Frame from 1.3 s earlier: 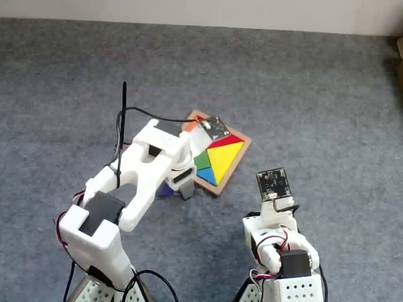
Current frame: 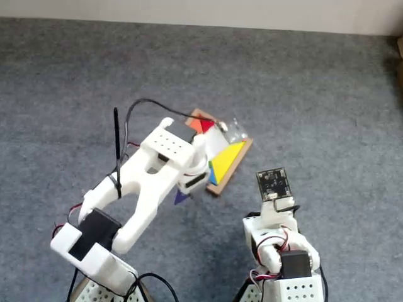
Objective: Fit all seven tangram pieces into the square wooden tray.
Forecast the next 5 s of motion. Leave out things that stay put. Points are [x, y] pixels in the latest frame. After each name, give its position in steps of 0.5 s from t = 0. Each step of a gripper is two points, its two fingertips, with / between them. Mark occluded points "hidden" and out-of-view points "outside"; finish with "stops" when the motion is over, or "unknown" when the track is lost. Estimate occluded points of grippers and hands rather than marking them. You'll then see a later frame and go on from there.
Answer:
purple triangle tangram piece: [183, 190] [182, 171] [180, 148] [181, 154] stops
left gripper: [178, 184]/[190, 194] [175, 168]/[189, 174] [171, 148]/[186, 148] [171, 150]/[186, 150] [164, 146]/[179, 147] [157, 140]/[169, 141] [154, 135]/[162, 136] [151, 131]/[156, 131] [149, 124]/[152, 125] [146, 125]/[149, 126] [138, 178]/[141, 179]
right gripper: [264, 221]/[268, 221] [264, 221]/[268, 221] [264, 221]/[268, 221] [264, 221]/[268, 221] [264, 221]/[268, 221] [262, 222]/[266, 221] [259, 222]/[263, 221] [255, 223]/[259, 221] [233, 230]/[236, 228] [223, 236]/[227, 233] [222, 237]/[225, 234]

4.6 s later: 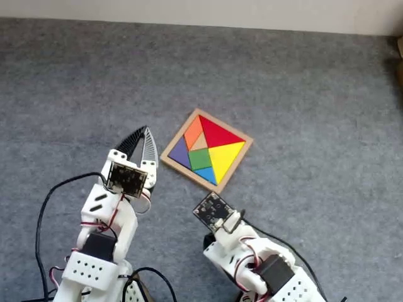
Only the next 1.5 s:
left gripper: [145, 126]/[148, 127] [136, 191]/[139, 192] [135, 201]/[138, 202] [134, 212]/[137, 213]

